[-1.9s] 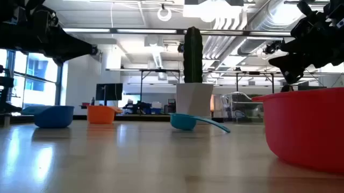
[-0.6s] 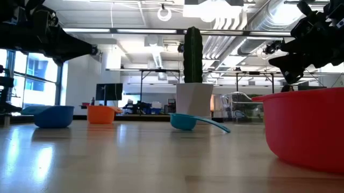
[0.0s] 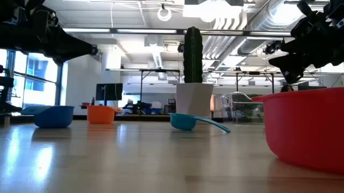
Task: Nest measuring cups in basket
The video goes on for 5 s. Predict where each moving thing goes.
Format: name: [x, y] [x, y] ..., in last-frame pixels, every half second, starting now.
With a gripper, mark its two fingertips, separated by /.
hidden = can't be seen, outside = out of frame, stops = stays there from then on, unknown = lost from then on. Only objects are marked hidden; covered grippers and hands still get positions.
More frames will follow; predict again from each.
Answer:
robot's left gripper: [92, 49]/[92, 46] [92, 49]/[92, 46] [92, 49]/[92, 46] [92, 49]/[92, 46] [92, 49]/[92, 46] [92, 50]/[92, 47] [92, 51]/[92, 47] [91, 52]/[92, 48] [92, 57]/[93, 52] [91, 21]/[92, 18] [98, 49]/[98, 51]

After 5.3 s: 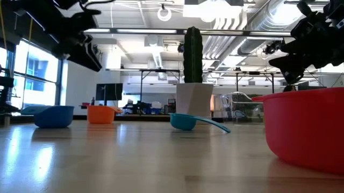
orange measuring cup: [102, 114] [102, 114] [102, 114] [101, 113] [102, 108] [106, 104] [103, 104] [101, 103] [102, 106] [110, 113] [111, 115]
robot's left gripper: [102, 68]/[100, 70] [101, 86]/[98, 89] [97, 102]/[94, 106] [96, 112]/[93, 115] [96, 113]/[96, 114] [120, 84]/[120, 84] [126, 34]/[126, 34] [91, 68]/[90, 68] [79, 118]/[79, 118] [92, 118]/[91, 119] [95, 118]/[85, 120]

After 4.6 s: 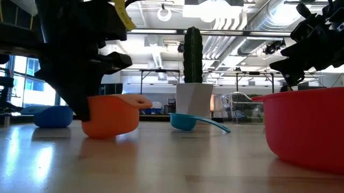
robot's left gripper: [92, 119]/[89, 120] [96, 115]/[85, 117] [98, 71]/[89, 69] [114, 26]/[110, 21] [129, 29]/[130, 24] [135, 34]/[138, 29] [137, 38]/[139, 33] [130, 18]/[132, 12] [120, 4]/outside stops
robot's right gripper: [280, 56]/[270, 67] [280, 56]/[270, 67] [280, 56]/[270, 67] [280, 57]/[270, 68] [280, 56]/[271, 69] [271, 50]/[267, 66] [266, 4]/[259, 21] outside [243, 2]/[245, 26] [257, 27]/[256, 51] [286, 81]/[280, 100]

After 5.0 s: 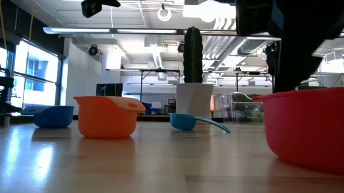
red measuring cup: [318, 129] [318, 129] [315, 118] [290, 95] [196, 41] [138, 25] [122, 51] [113, 73] [114, 81] [114, 82] [110, 110]
robot's left gripper: [120, 5]/outside [120, 5]/outside [120, 5]/outside [120, 5]/outside [120, 5]/outside [121, 10]/[122, 5] [120, 14]/[121, 9] stops
robot's right gripper: [286, 81]/[280, 100] [312, 108]/[303, 121] [308, 114]/[307, 116] [290, 108]/[290, 108] [179, 49]/[179, 49] [151, 29]/[151, 29] [134, 52]/[134, 52] [133, 82]/[133, 82] [135, 84]/[135, 84] [135, 84]/[135, 84] [132, 83]/[137, 86]

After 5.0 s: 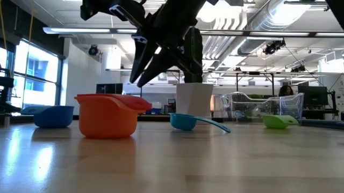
dark blue measuring cup: [52, 116] [52, 116] [52, 116] [52, 116] [52, 116] [52, 116] [53, 116] [63, 111] [81, 88] [96, 68] [107, 58]
robot's left gripper: [119, 15]/[120, 10] [109, 25]/[110, 21] [87, 48]/[90, 45] [65, 76]/[70, 74] [48, 92]/[54, 92] [43, 102]/[49, 102] [45, 111]/[51, 112] [49, 111]/[49, 111] [72, 87]/[72, 87] [85, 64]/[85, 64] [94, 67]/[94, 67]
robot's right gripper: [132, 83]/[137, 86] [133, 67]/[138, 71] [151, 37]/[154, 41] [168, 30]/[171, 34] [173, 34]/[175, 37] [173, 34]/[175, 37] [173, 34]/[175, 37] [173, 34]/[175, 37] [174, 37]/[176, 40] [188, 48]/[190, 50] [204, 39]/[206, 40]

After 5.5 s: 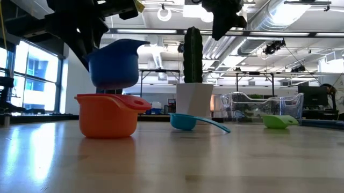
dark blue measuring cup: [114, 65] [112, 79] [109, 93] [107, 107] stops
robot's left gripper: [95, 72]/[95, 72] [84, 89]/[85, 89] [86, 89]/[89, 89] [81, 85]/[93, 83] [85, 60]/[95, 56] [86, 54]/[93, 49] [85, 51]/[92, 45] [66, 30]/[70, 21] [40, 18]/[43, 7] outside outside
robot's right gripper: [214, 39]/[216, 41] [215, 38]/[217, 40] [215, 38]/[216, 40] [215, 38]/[216, 40] [223, 30]/[224, 32] [240, 14]/[241, 18] [255, 25]/[255, 27] [250, 30]/[250, 32] [237, 24]/[239, 28] stops

